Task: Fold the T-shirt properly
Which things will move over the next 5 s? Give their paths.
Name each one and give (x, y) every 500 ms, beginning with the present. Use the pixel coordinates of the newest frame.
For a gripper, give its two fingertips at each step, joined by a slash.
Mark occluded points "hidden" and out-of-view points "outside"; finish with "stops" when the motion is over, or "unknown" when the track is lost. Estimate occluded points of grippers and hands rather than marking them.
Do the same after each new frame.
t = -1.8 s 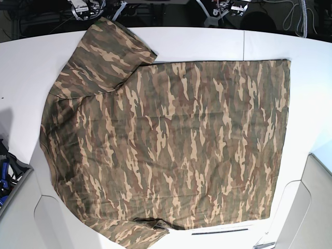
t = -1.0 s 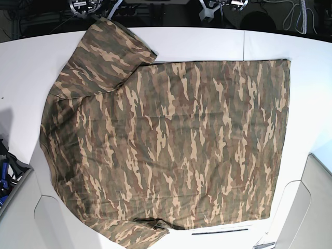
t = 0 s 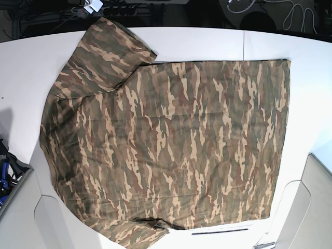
camouflage T-shirt: (162, 138) (162, 138) (162, 138) (162, 138) (162, 138) (162, 138) (162, 138) (162, 139) (166, 148) (167, 160) (166, 170)
robot's left gripper: outside (269, 6)/(257, 3) (284, 33)/(272, 29) (297, 53)/(280, 49) (308, 61)/(295, 61) (296, 69)/(284, 69) (277, 70)/(265, 68) (273, 71)/(271, 70) (297, 98)/(296, 98) (302, 125)/(301, 125) (280, 145)/(279, 145)
robot's right gripper: outside outside/(104, 1) (64, 53)/(53, 56) (66, 48)/(55, 50) (97, 50)/(87, 52) (106, 50)/(96, 51) (106, 50)/(96, 51) (101, 48)/(101, 48) (84, 88)/(84, 88) (76, 124)/(76, 124) (74, 151)/(74, 151)

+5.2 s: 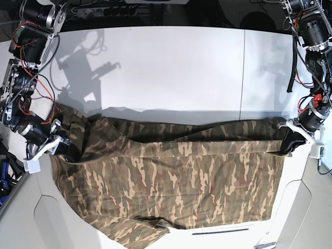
camouflage T-shirt: (165, 174) (166, 174) (167, 174) (167, 174) (167, 174) (167, 174) (167, 174) (166, 174) (165, 172) (163, 161) (162, 142)
robot's left gripper: (283, 153)/(282, 153) (288, 157)/(286, 157) (291, 156)/(280, 156) (294, 151)/(281, 152) (300, 147)/(284, 150) (302, 128)/(288, 135) (292, 128)/(281, 137) (279, 131)/(272, 135) (264, 133)/(263, 133) (275, 121)/(274, 121) (282, 99)/(281, 99)
robot's right gripper: (75, 159)/(75, 159) (89, 171)/(88, 171) (94, 165)/(90, 166) (86, 168)/(72, 168) (52, 163)/(40, 159) (53, 139)/(42, 134) (64, 139)/(53, 134) (67, 139)/(57, 134) (62, 134)/(62, 134) (57, 117)/(56, 117) (52, 91)/(51, 91)

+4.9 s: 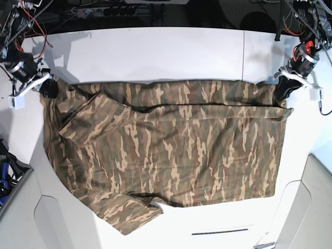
camouflage T-shirt: (162, 146) (161, 123) (159, 114) stops
robot's left gripper: (276, 101)/(275, 101) (288, 81)/(287, 81) (279, 68)/(278, 68) (282, 68)/(275, 68) (317, 73)/(308, 76) (329, 109)/(319, 111) (307, 144)/(295, 144) (297, 155)/(285, 159) (290, 149)/(278, 154) (290, 150)/(277, 155) (279, 152)/(266, 157)
robot's right gripper: (53, 97)/(53, 97) (43, 71)/(43, 71) (43, 56)/(43, 56) (44, 61)/(40, 60) (15, 93)/(9, 89) (10, 129)/(3, 126) (25, 148)/(18, 143) (26, 160)/(19, 153) (41, 152)/(34, 146) (64, 156)/(56, 150) (77, 157)/(68, 153)

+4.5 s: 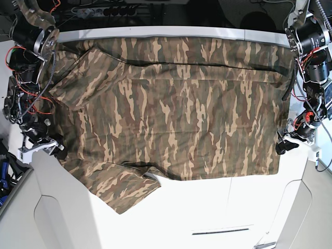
camouflage T-shirt: (159, 113) (160, 112) (160, 112) (161, 112) (159, 102) (158, 93) stops
robot's left gripper: (290, 150)/(277, 155) (279, 152)/(266, 157) (269, 155)/(268, 156) (272, 158)/(271, 159) (283, 152)/(282, 152) (277, 131)/(276, 131) (276, 128)/(275, 127) (276, 128)/(275, 127) (281, 131)/(271, 128) (299, 148)/(285, 148) (290, 136)/(278, 138)
robot's right gripper: (64, 156)/(56, 150) (77, 157)/(68, 153) (73, 153)/(72, 153) (73, 154)/(73, 154) (62, 146)/(61, 145) (58, 121)/(57, 121) (53, 131)/(41, 127) (63, 169)/(50, 164) (74, 167)/(61, 161) (73, 168)/(60, 162) (85, 163)/(73, 158)

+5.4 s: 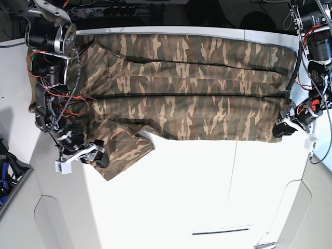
camouflage T-shirt: (158, 92) (158, 90) (158, 85) (159, 79) (160, 75) (160, 75) (160, 75) (160, 76) (160, 76) (164, 78) (168, 81)
robot's left gripper: (281, 137)/(272, 138) (276, 136)/(276, 136) (278, 123)/(277, 122) (280, 113)/(279, 113) (279, 102)/(278, 101) (296, 117)/(287, 113) (313, 109)/(301, 104) (296, 89)/(284, 88) (296, 86)/(283, 85) (283, 82)/(271, 80) (268, 80)/(265, 79)
robot's right gripper: (107, 162)/(93, 159) (107, 154)/(106, 154) (99, 139)/(98, 139) (76, 119)/(75, 119) (72, 78)/(71, 78) (77, 77)/(66, 78) (50, 98)/(50, 98) (54, 82)/(54, 82) (56, 85)/(53, 84) (60, 85)/(56, 84) (61, 84)/(57, 83)

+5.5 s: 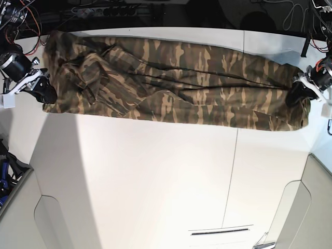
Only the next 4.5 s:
camouflage T-shirt: (172, 83) (179, 87) (153, 85) stops
robot's left gripper: (290, 106)/(288, 106) (288, 125)/(286, 124) (222, 106)/(219, 102) (183, 101)/(168, 84) (144, 91)/(134, 77) (122, 87)/(120, 84) (108, 81)/(105, 78) (95, 73)/(93, 69) (93, 77)/(90, 74) (96, 80)/(94, 77)
robot's right gripper: (53, 102)/(49, 102) (51, 101)/(47, 100) (51, 101)/(47, 100) (57, 88)/(43, 87) (71, 80)/(57, 78) (59, 79)/(59, 79) (48, 79)/(48, 79) (49, 78)/(49, 78) (75, 73)/(61, 71) (65, 76)/(51, 74)

